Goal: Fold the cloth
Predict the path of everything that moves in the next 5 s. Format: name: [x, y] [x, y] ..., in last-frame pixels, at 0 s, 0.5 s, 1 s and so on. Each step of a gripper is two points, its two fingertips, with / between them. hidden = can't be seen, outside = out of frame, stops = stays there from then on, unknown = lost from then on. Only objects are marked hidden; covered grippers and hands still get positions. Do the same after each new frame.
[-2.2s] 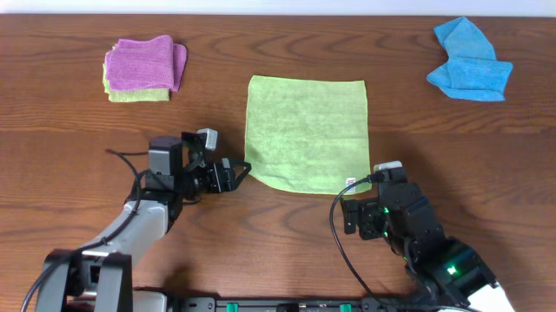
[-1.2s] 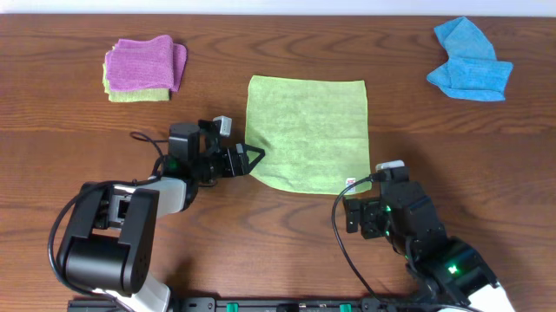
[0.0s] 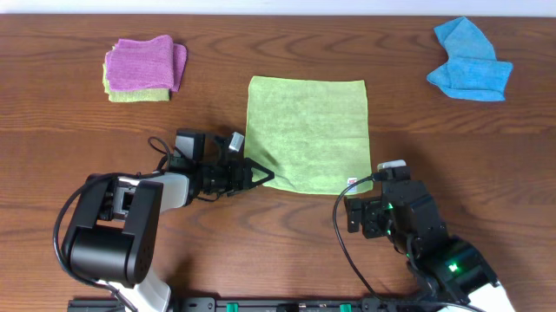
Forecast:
robot's left gripper: [260, 182]/[274, 177] [242, 184]/[258, 178] [239, 179]/[257, 176] [239, 169]/[257, 165] [241, 171]/[256, 157] [241, 172]/[256, 156] [240, 172]/[255, 155] [202, 172]/[233, 163] [175, 188]/[217, 186] [188, 168]/[232, 169] [198, 128]/[240, 126]
robot's right gripper: [345, 199]/[388, 193] [344, 200]/[386, 194] [347, 198]/[389, 195] [345, 176]/[384, 175] [348, 170]/[385, 169] [347, 170]/[384, 171] [344, 172]/[380, 173] [379, 176]/[426, 180] [431, 219]/[480, 231] [413, 188]/[457, 205] [427, 149]/[474, 171]

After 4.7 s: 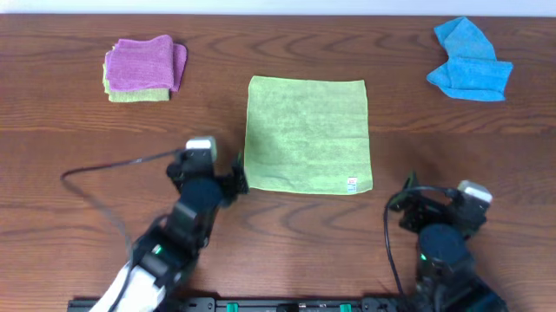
robot's left gripper: [197, 149]/[240, 149] [195, 118]/[238, 115] [214, 146]/[252, 146] [252, 175]/[282, 174] [255, 178]/[285, 175] [250, 181]/[281, 178] [244, 183]/[277, 187] [233, 188]/[267, 192] [231, 184]/[266, 180] [242, 183]/[269, 174] [234, 182]/[258, 170]
robot's right gripper: [410, 172]/[456, 190] [450, 145]/[495, 171] [399, 178]/[437, 193] [374, 201]/[404, 220] [370, 206]/[398, 227] [369, 211]/[398, 232] [380, 209]/[417, 220] [381, 203]/[416, 214] [373, 198]/[403, 208] [368, 179]/[396, 186] [363, 178]/[386, 185]

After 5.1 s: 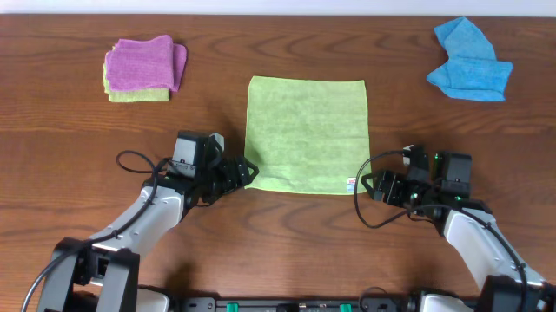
light green cloth with white tag: [308, 136] [308, 136] [308, 136] [308, 136] [308, 136] [308, 135] [308, 135] [308, 134] [308, 131] [308, 121] [308, 110]
robot's left gripper: [234, 182]/[258, 171] [244, 179]/[266, 168] [251, 182]/[272, 170] [255, 191]/[274, 178] [252, 183]/[271, 171] [250, 177]/[268, 167] [255, 179]/[264, 174] [261, 172]/[261, 171] [265, 169]/[266, 169] [273, 145]/[274, 145] [262, 122]/[263, 122]
robot's right gripper: [363, 178]/[385, 185] [361, 184]/[382, 192] [354, 182]/[372, 192] [351, 182]/[367, 191] [354, 179]/[370, 187] [356, 178]/[371, 186] [361, 181]/[365, 183] [363, 182]/[363, 182] [364, 169]/[364, 169] [367, 146]/[367, 146] [374, 125]/[374, 125]

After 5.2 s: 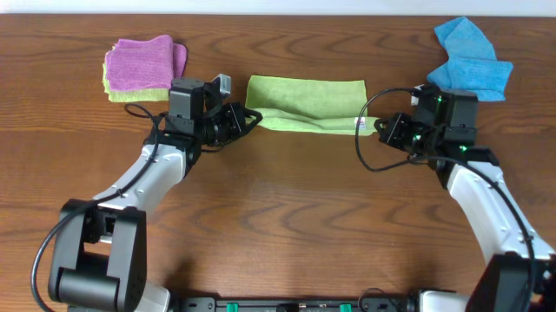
robot's left gripper: [260, 117]/[261, 116] [261, 115]/[262, 114] [256, 100]/[257, 100] [259, 89]/[259, 89] [257, 83]/[257, 82] [259, 82]/[260, 81] [262, 77]/[262, 77] [260, 69]/[260, 69] [261, 76]/[261, 76] [261, 85]/[262, 85] [261, 94]/[261, 93]
robot's right gripper: [375, 123]/[375, 123] [370, 112]/[370, 112] [369, 101]/[369, 101] [370, 90]/[370, 90] [368, 96]/[368, 96] [372, 96]/[372, 96] [375, 84]/[375, 84] [373, 81]/[373, 81] [372, 90]/[372, 90] [371, 101]/[371, 101] [371, 108]/[371, 108]

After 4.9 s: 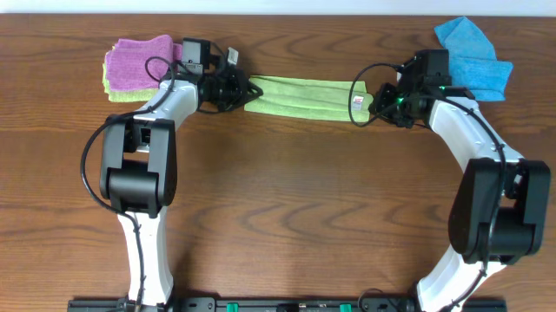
robot's left gripper: [261, 93]/[261, 93] [261, 97]/[261, 96] [258, 98]/[258, 98] [255, 98]/[255, 98] [254, 98]/[255, 98] [238, 98]/[261, 83] [239, 88]/[262, 74] [234, 69]/[262, 61] [217, 82]/[251, 88] [200, 145]/[235, 152] [255, 127]/[255, 127]
robot's right gripper: [371, 108]/[371, 108] [369, 112]/[369, 112] [369, 105]/[369, 105] [363, 109]/[363, 109] [363, 110]/[363, 110] [356, 103]/[380, 116] [354, 94]/[383, 110] [366, 79]/[395, 92] [403, 79]/[440, 88] [392, 152]/[429, 158] [364, 131]/[366, 131]

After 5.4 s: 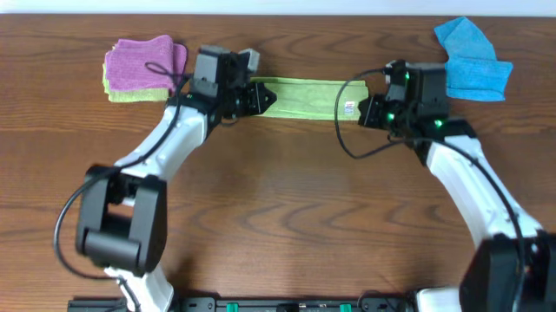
light green cloth with white tag: [306, 99] [306, 99] [306, 99] [306, 99] [307, 99] [308, 102] [304, 112] stops
robot's left gripper: [276, 96]/[276, 96] [280, 94]/[280, 94] [276, 92]/[277, 92] [271, 91]/[272, 91] [271, 98]/[271, 98] [273, 109]/[273, 109] [268, 117]/[268, 116] [269, 117]/[270, 117] [272, 109]/[272, 109] [267, 98]/[268, 98] [260, 103]/[261, 103]
robot's right gripper: [358, 104]/[358, 104] [350, 97]/[350, 97] [346, 99]/[346, 99] [345, 97]/[345, 97] [344, 105]/[344, 105] [339, 115]/[339, 115] [341, 125]/[341, 125] [346, 127]/[346, 127] [348, 122]/[348, 122] [359, 107]/[359, 107] [381, 117]/[381, 117]

